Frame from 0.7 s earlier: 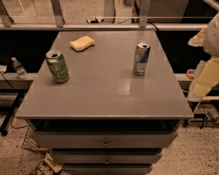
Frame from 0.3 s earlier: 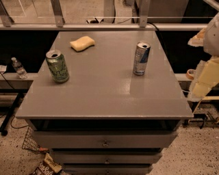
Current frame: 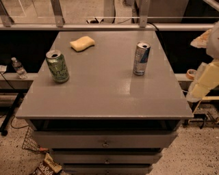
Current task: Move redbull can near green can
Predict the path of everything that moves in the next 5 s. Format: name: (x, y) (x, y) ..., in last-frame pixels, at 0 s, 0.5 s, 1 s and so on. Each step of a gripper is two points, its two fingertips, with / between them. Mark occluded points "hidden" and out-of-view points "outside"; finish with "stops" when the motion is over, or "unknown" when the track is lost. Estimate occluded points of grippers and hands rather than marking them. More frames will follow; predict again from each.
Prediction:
blue and silver Red Bull can: (141, 58) (141, 58) (141, 58) (141, 58) (141, 58) (141, 58) (141, 58) (141, 59) (140, 59) (138, 55) (136, 52)
robot gripper with yellow fingers: (191, 99)/(192, 44) (186, 87)/(203, 46) (178, 77)/(205, 42) (174, 76)/(198, 42) (160, 72)/(182, 39) (148, 68)/(169, 38) (139, 66)/(158, 39) (134, 65)/(149, 42) (132, 60)/(140, 47) (131, 54)/(137, 44) (130, 51)/(136, 40)

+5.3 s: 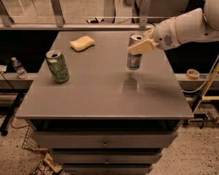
blue and silver Red Bull can: (135, 52) (118, 49) (104, 51) (90, 56) (81, 60) (76, 63) (74, 65) (73, 66) stops
robot gripper with yellow fingers: (129, 50)/(135, 40) (112, 49)/(118, 37) (97, 52)/(103, 40) (83, 57)/(90, 44) (74, 61)/(80, 49) (68, 64)/(75, 51) (65, 66)/(73, 53) (65, 66)/(73, 54) (64, 67)/(72, 54) (68, 68)/(76, 53) (79, 72)/(90, 49)

